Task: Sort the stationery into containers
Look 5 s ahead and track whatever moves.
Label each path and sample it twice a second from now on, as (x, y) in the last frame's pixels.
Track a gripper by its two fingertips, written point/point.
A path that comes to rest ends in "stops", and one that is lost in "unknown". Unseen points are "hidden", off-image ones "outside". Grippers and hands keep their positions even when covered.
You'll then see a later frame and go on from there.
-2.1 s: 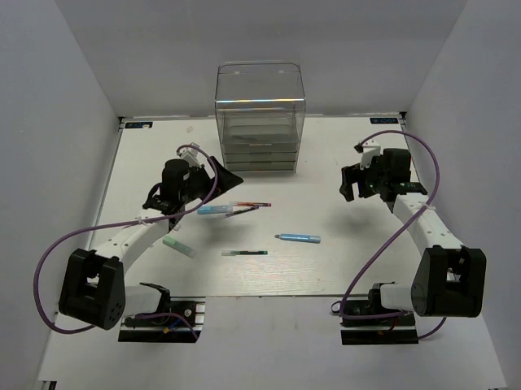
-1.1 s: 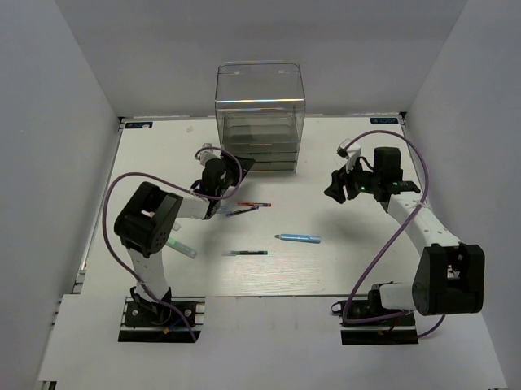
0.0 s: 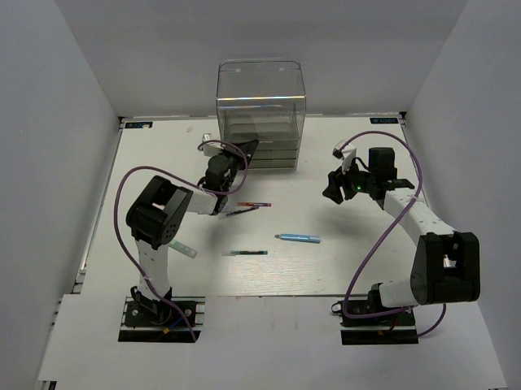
blue marker with dark tip: (298, 238) (298, 238) (298, 238) (298, 238) (298, 237) (298, 222) (291, 183) (280, 146) (270, 133) (269, 135) (270, 137)
robot's right gripper: (323, 193)/(333, 183) (321, 194)/(331, 183) (308, 213)/(314, 196) (307, 240)/(311, 222) (308, 240)/(309, 226) (312, 235)/(312, 231) (304, 179)/(306, 175) (291, 149)/(293, 146) (284, 140)/(285, 137) (283, 139)/(283, 137) (281, 138)/(281, 135)

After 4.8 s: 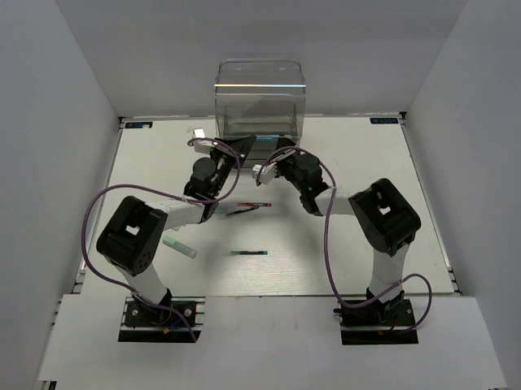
robot's left gripper: (253, 137)/(253, 136) (252, 137)/(253, 136) (252, 137)/(253, 136) (252, 137)/(253, 136) (251, 141)/(252, 141) (249, 159)/(253, 151) (254, 165)/(256, 161) (253, 155)/(255, 151) (253, 157)/(254, 153) (253, 155)/(253, 154) (253, 169)/(254, 168)
robot's right gripper: (281, 139)/(281, 136) (283, 136)/(282, 133) (281, 137)/(279, 132) (281, 143)/(280, 136) (280, 188)/(280, 188) (287, 209)/(288, 207) (293, 204)/(294, 202) (296, 203)/(297, 201) (297, 204)/(298, 202) (295, 215)/(299, 202) (294, 219)/(298, 204)

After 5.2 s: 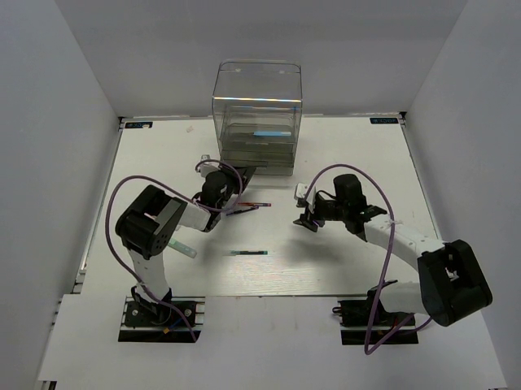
red pen: (251, 204) (251, 204) (251, 204) (251, 204) (250, 203) (252, 204) (256, 197) (259, 168) (261, 146) (265, 158) (267, 167)
robot's left gripper: (254, 171)/(255, 168) (250, 191)/(257, 181) (227, 214)/(230, 211) (207, 239)/(217, 229) (216, 244)/(228, 238) (219, 229)/(233, 227) (227, 228)/(241, 232) (236, 240)/(248, 248) (238, 247)/(250, 257) (241, 247)/(250, 256) (247, 251)/(249, 252)
robot's right gripper: (293, 221)/(296, 206) (285, 221)/(284, 208) (273, 217)/(272, 208) (265, 203)/(264, 194) (264, 207)/(263, 199) (263, 205)/(263, 204) (267, 197)/(267, 196) (275, 170)/(275, 168) (276, 150)/(276, 149) (280, 157)/(280, 156) (280, 166)/(282, 155)

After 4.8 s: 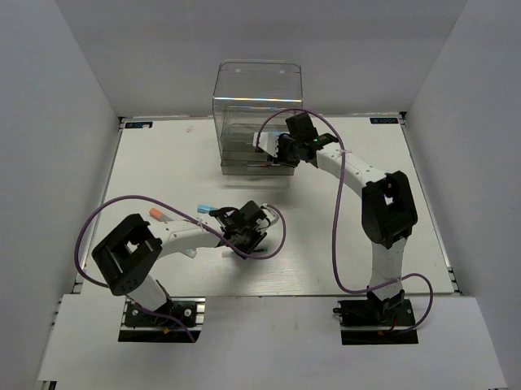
green pen: (245, 252) (251, 251) (266, 213) hidden hidden hidden hidden (268, 156) stops
robot's left gripper: (243, 249)/(249, 254) (252, 249)/(253, 250) (267, 210)/(268, 212) (266, 162)/(267, 164) (266, 152)/(267, 154) (264, 153)/(265, 159) (261, 148)/(265, 157) (204, 177)/(232, 181) (187, 231)/(205, 212) (184, 250)/(197, 227) (182, 257)/(195, 233)
robot's right gripper: (281, 162)/(281, 155) (281, 167)/(288, 144) (293, 168)/(303, 149) (309, 172)/(320, 154) (313, 173)/(324, 156) (311, 178)/(320, 158) (308, 187)/(313, 167) (282, 217)/(278, 200) (260, 223)/(254, 207) (253, 222)/(252, 218) (262, 217)/(261, 217)

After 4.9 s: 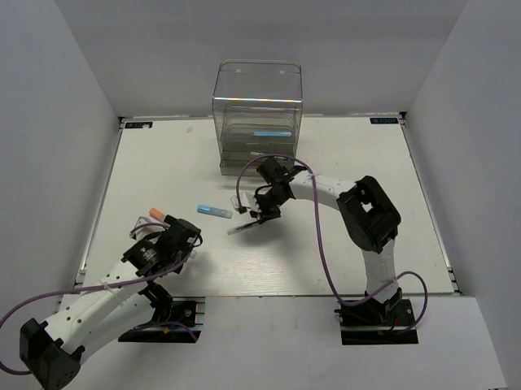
red pen: (267, 168) (267, 168) (267, 168) (267, 168) hidden hidden hidden (267, 156) stops
dark purple pen: (247, 226) (250, 187) (259, 163) (265, 163) hidden hidden hidden hidden hidden hidden hidden
robot's left gripper: (182, 255)/(195, 231) (180, 262)/(194, 238) (180, 261)/(194, 237) (181, 261)/(195, 237) (183, 260)/(196, 236) (195, 248)/(209, 226) (211, 230)/(219, 219) (242, 188)/(243, 186) (251, 164)/(253, 158) (255, 167)/(257, 161) (255, 166)/(257, 161)
robot's right gripper: (258, 221)/(258, 221) (260, 178)/(260, 178) (269, 163)/(270, 159) (268, 161)/(268, 161) (261, 179)/(261, 179) (267, 162)/(267, 162) (270, 163)/(270, 163) (281, 182)/(283, 177) (297, 178)/(297, 177) (300, 177)/(301, 176) (301, 177)/(301, 176)

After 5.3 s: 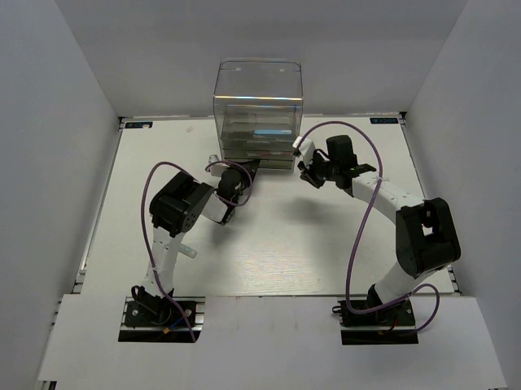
blue highlighter with clear cap: hidden hidden hidden hidden (215, 211) (215, 211) (215, 211) (215, 211) (220, 209) (238, 192) (248, 167)
robot's left gripper: (256, 162)/(257, 160) (255, 164)/(255, 164) (255, 174)/(255, 174) (253, 184)/(258, 176) (248, 188)/(256, 180) (202, 221)/(219, 202) (183, 258)/(197, 234) (179, 269)/(192, 243) (181, 272)/(194, 247) (179, 270)/(194, 247) (177, 270)/(193, 248)
robot's right gripper: (301, 176)/(302, 175) (301, 176)/(302, 175) (299, 180)/(302, 174) (294, 188)/(302, 168) (289, 182)/(296, 164) (258, 203)/(259, 190) (231, 223)/(231, 207) (225, 220)/(226, 205) (224, 215)/(224, 209) (249, 188)/(250, 182) (269, 167)/(270, 161)

